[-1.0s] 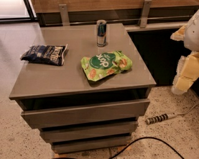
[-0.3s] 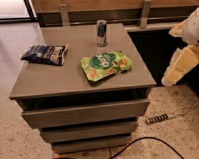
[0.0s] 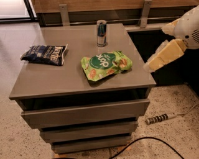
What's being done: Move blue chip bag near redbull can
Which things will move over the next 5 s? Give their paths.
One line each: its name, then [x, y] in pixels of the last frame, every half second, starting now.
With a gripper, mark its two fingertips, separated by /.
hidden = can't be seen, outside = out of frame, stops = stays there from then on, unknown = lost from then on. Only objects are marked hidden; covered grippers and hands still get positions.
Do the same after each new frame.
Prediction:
robot gripper: [146, 68]/[162, 29] [118, 55]/[141, 27] [97, 50]/[123, 26] [94, 55]/[121, 31] [82, 64]/[110, 39] [66, 74]/[96, 49] [58, 77]/[89, 52] [52, 77]/[84, 52] [47, 72]/[79, 49] [44, 71]/[76, 49] [40, 70]/[71, 48]

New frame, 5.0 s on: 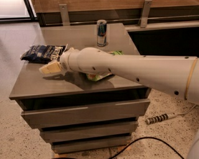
blue chip bag: [45, 55] [45, 55] [42, 54] [38, 54] [41, 54] [50, 54] [69, 53] [83, 52] [85, 52] stops
green chip bag: [106, 65] [106, 65] [106, 65] [106, 65] [106, 65] [106, 65] [109, 66] [111, 67] [112, 68] stops
robot gripper: [40, 70]/[71, 48] [40, 69]/[70, 48] [45, 64]/[64, 50] [49, 58]/[56, 53] [54, 55]/[58, 52] [63, 53]/[66, 51] [82, 52]/[84, 50] [93, 53]/[97, 49] [89, 56]/[100, 47] [80, 63]/[111, 43] [91, 63]/[125, 40]

